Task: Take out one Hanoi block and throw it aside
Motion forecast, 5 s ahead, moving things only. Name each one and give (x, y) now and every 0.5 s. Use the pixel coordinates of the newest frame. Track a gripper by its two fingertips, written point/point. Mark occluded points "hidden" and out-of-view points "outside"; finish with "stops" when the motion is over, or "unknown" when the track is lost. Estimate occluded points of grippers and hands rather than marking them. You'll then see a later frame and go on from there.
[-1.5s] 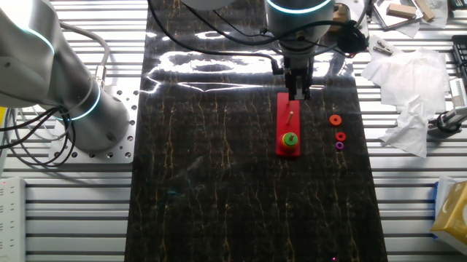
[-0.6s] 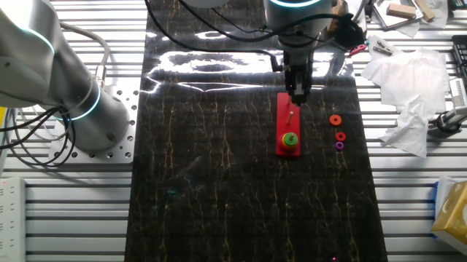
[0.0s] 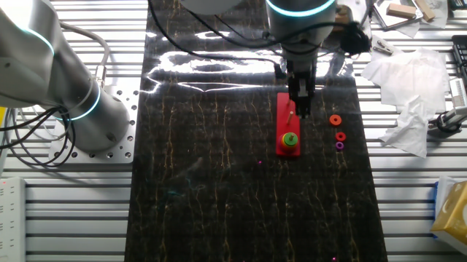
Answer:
gripper: (299, 84)/(302, 112) (302, 89)/(305, 119) (304, 100)/(308, 123) (308, 106)/(312, 129) (310, 109)/(314, 132) (309, 110)/(313, 133) (309, 112)/(313, 134) (309, 115)/(312, 138) (308, 119)/(312, 141) stops

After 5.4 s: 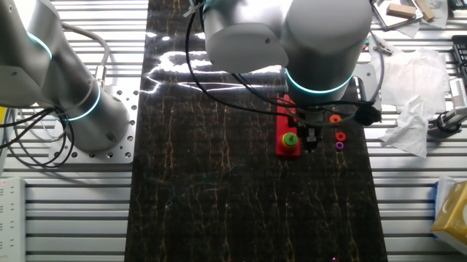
gripper: (304, 123)/(307, 145) (300, 124)/(302, 146) (297, 124)/(299, 146) (294, 125)/(296, 147) (294, 126)/(296, 147) (292, 126)/(294, 148) (291, 127)/(292, 148) (289, 133)/(290, 147) stops

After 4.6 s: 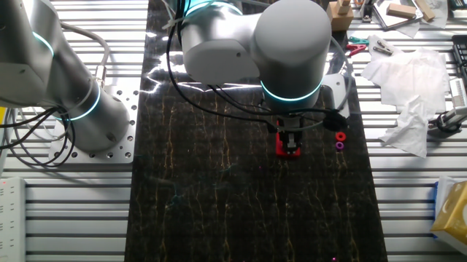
gripper: (289, 133)/(290, 147) (289, 133)/(290, 147) (289, 134)/(290, 146) (289, 134)/(290, 146) (289, 134)/(290, 146) (289, 134)/(290, 146) (289, 134)/(290, 146) (291, 132)/(293, 143) (293, 133)/(295, 144) (293, 129)/(295, 140) (298, 126)/(299, 137)

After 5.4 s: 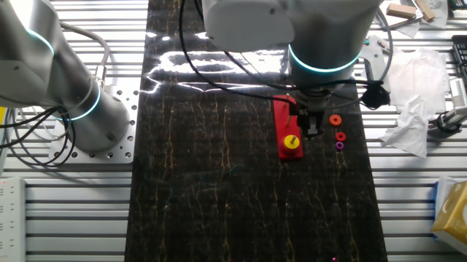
green Hanoi ring: hidden hidden hidden (331, 94) (335, 87) (339, 86) (341, 86) (340, 88) stops
gripper: (305, 121)/(306, 132) (314, 111)/(315, 122) (322, 100)/(323, 111) (330, 87)/(331, 97) (331, 83)/(333, 93) (336, 82)/(338, 92) (339, 82)/(342, 92) (337, 84)/(340, 94) stops

